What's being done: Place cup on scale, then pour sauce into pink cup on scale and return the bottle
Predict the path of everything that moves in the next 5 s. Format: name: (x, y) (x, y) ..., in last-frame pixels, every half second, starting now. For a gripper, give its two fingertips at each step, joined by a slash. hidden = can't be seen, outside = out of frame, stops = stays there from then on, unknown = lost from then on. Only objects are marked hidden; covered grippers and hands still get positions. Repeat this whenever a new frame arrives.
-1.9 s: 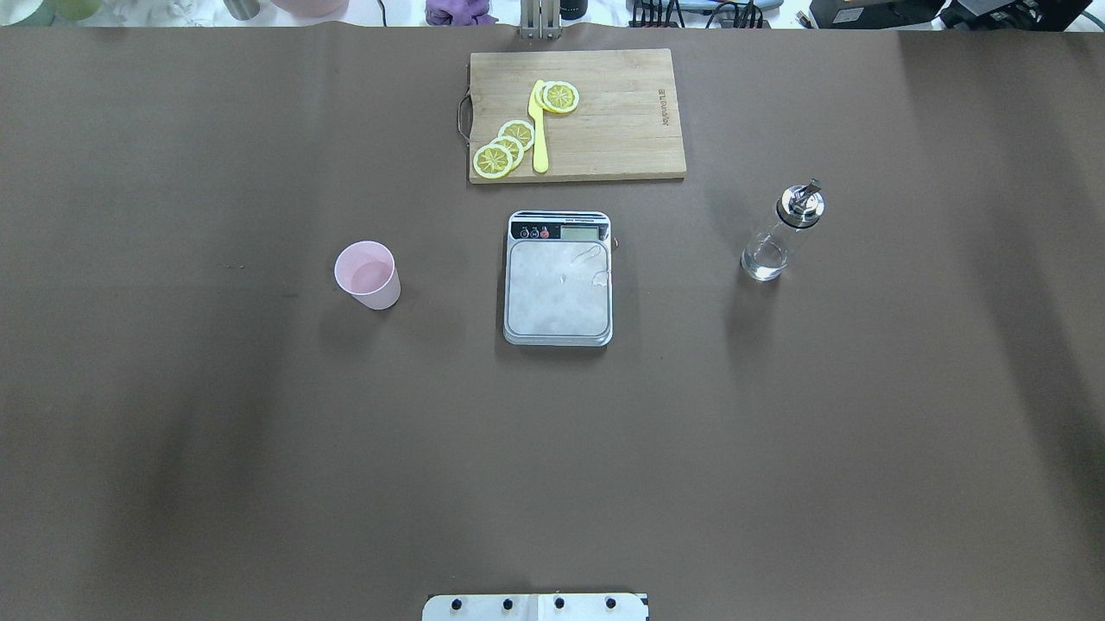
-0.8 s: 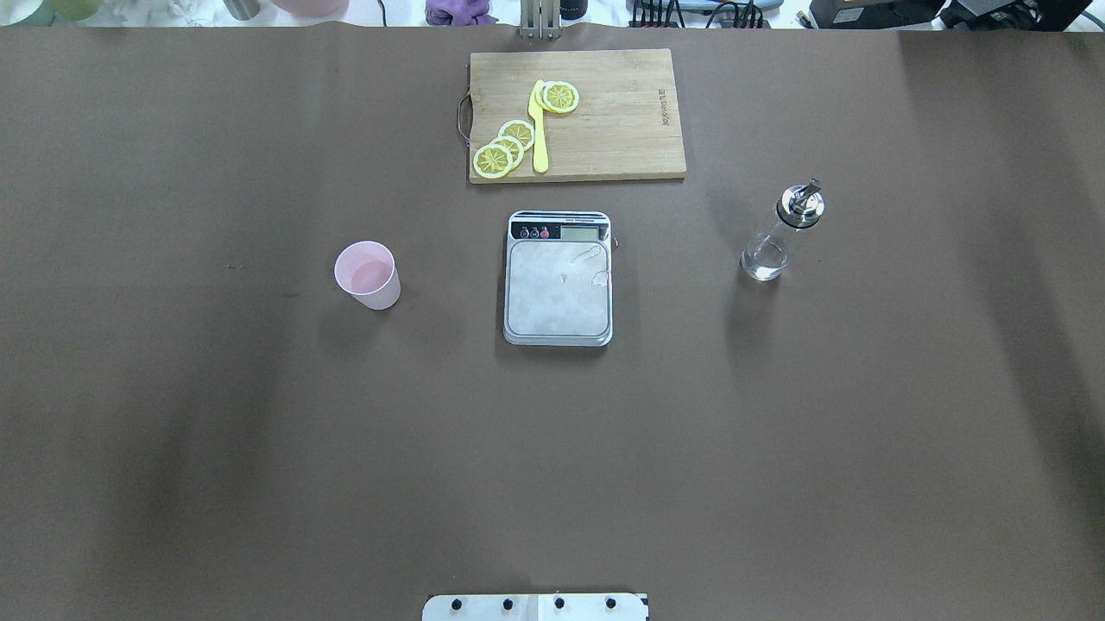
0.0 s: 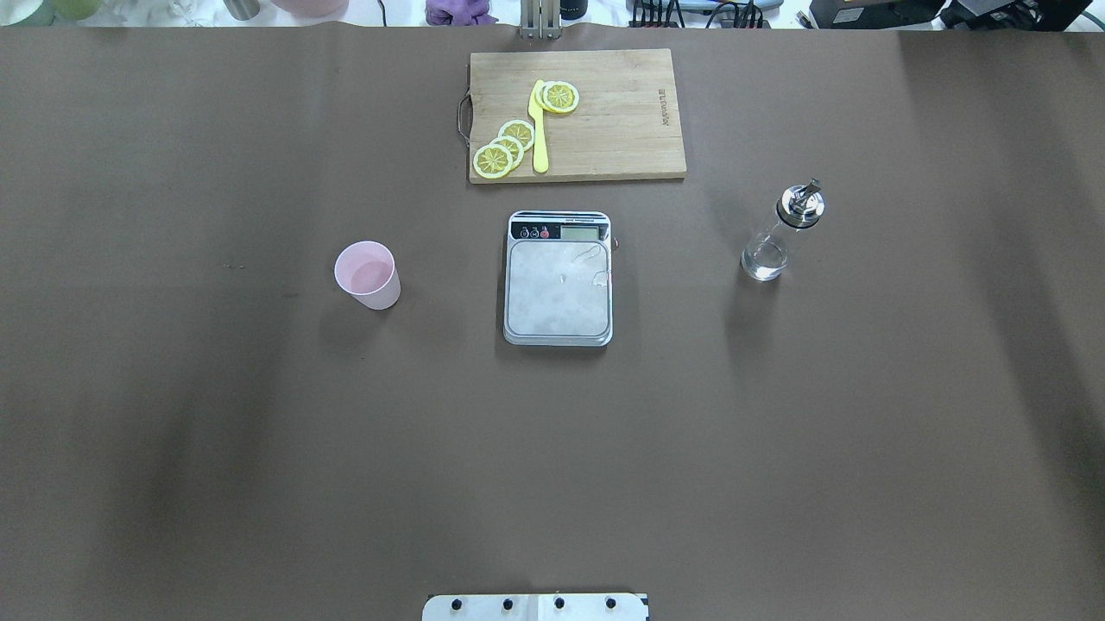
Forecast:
robot's left gripper: outside outside outside outside outside outside/(1, 152) (148, 210)/(222, 189) (259, 267)/(327, 249) (287, 274)/(353, 259) (299, 284)/(361, 271) (319, 288)/(365, 279)

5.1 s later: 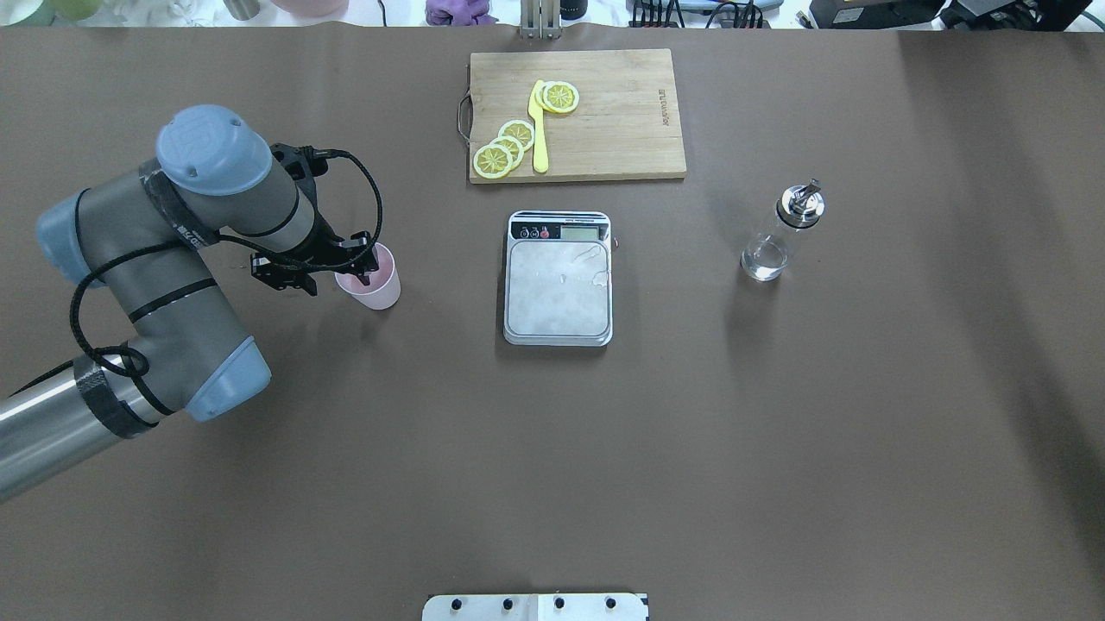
pink plastic cup: (368, 274) (368, 274) (369, 275) (373, 256) (410, 223) (498, 222) (547, 241) (555, 262) stops
robot's left gripper: (321, 288)/(364, 280) (327, 287)/(361, 281) (333, 284)/(353, 281) (333, 259)/(335, 259) (372, 228)/(373, 227) (485, 225)/(486, 225) (526, 259)/(528, 258) (530, 270)/(531, 270) (528, 272)/(530, 271) (497, 279)/(549, 252) (455, 273)/(519, 240)

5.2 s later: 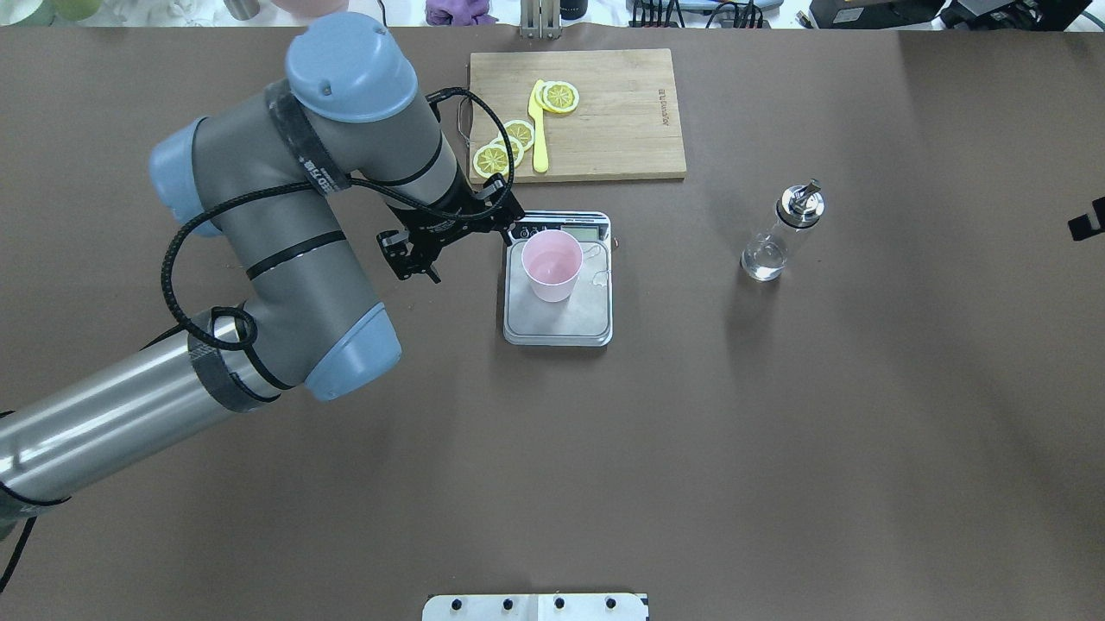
robot's left gripper: (439, 274)/(503, 241) (417, 272)/(483, 240) (409, 270)/(474, 239) (397, 272)/(463, 242) stops
robot's right gripper: (1077, 232)/outside (929, 252)/(999, 228) (809, 283)/(877, 266) (791, 273)/(856, 257) (781, 268)/(839, 252) (772, 269)/(829, 253) (766, 271)/(823, 255) (759, 264)/(816, 245) (762, 257)/(819, 238) (754, 249)/(810, 232) (753, 247)/(807, 230)

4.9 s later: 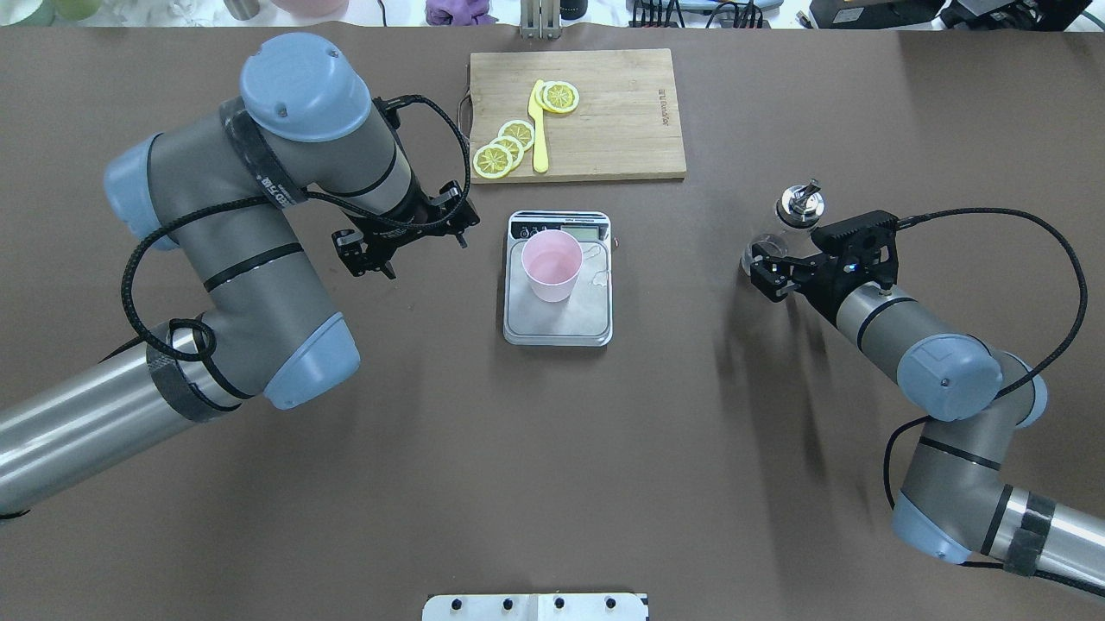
glass bottle with metal spout: (782, 233) (782, 232) (782, 231) (776, 205) (762, 161) (723, 142) (688, 147) (694, 155) (699, 179) (696, 192) (690, 192)
robot's left gripper: (393, 270)/(459, 242) (393, 268)/(458, 240) (393, 268)/(458, 240) (392, 267)/(458, 240) (358, 258)/(426, 236) (316, 250)/(386, 231) (307, 253)/(376, 235) (307, 254)/(376, 237) (304, 255)/(373, 239) (297, 255)/(366, 240) (251, 252)/(322, 249)
robot's right gripper: (754, 248)/(808, 231) (751, 245)/(804, 228) (755, 238)/(798, 225) (755, 206)/(797, 192) (755, 169)/(800, 148) (708, 155)/(754, 127) (678, 163)/(723, 132) (692, 166)/(727, 129) (700, 194)/(724, 157) (697, 207)/(713, 172) (698, 203)/(707, 167)

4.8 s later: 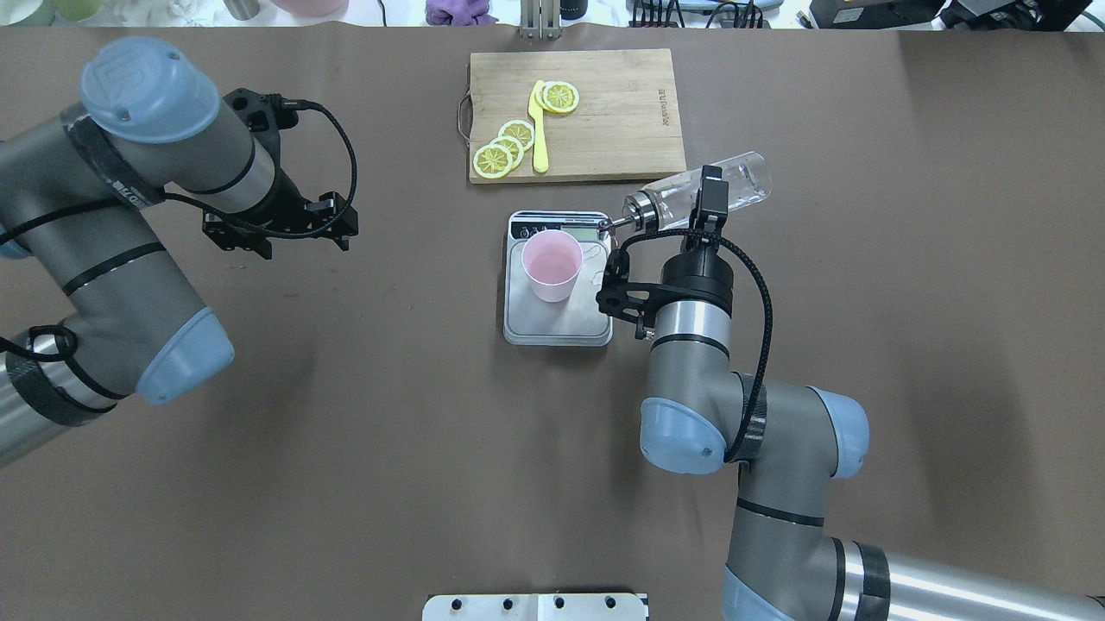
glass bottle with metal spout: (694, 193) (685, 190) (679, 186) (680, 182) (680, 180) (672, 188) (685, 188) (703, 186) (775, 189) (838, 173) (856, 187)
robot's left gripper: (271, 251)/(341, 244) (243, 254)/(313, 252) (240, 255)/(311, 253) (240, 256)/(310, 254) (240, 256)/(310, 254) (240, 256)/(311, 254) (242, 256)/(312, 254) (243, 253)/(314, 251) stops
robot's right gripper: (698, 204)/(710, 168) (689, 198)/(694, 162) (687, 193)/(686, 158) (689, 189)/(685, 155) (688, 186)/(683, 152) (675, 193)/(683, 158) (653, 206)/(682, 173) (690, 197)/(736, 166) (753, 191)/(803, 170) (807, 178)/(854, 168) (846, 207)/(889, 201)

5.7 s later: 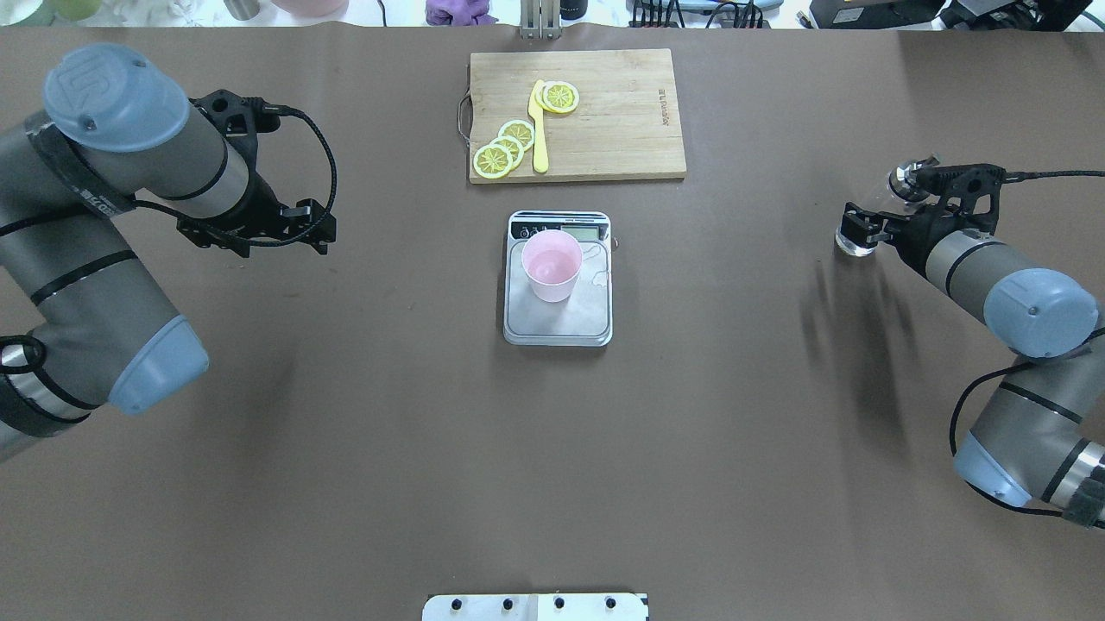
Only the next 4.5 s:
robot's left gripper: (250, 249)/(321, 247) (249, 249)/(320, 247) (231, 246)/(303, 244) (206, 247)/(279, 246) (197, 233)/(271, 231) (135, 183)/(212, 176) (27, 126)/(110, 122) outside outside outside
robot's right gripper: (849, 207)/(903, 202) (869, 224)/(931, 220) (898, 253)/(959, 249) (1000, 176)/(1055, 183) outside outside outside outside outside outside

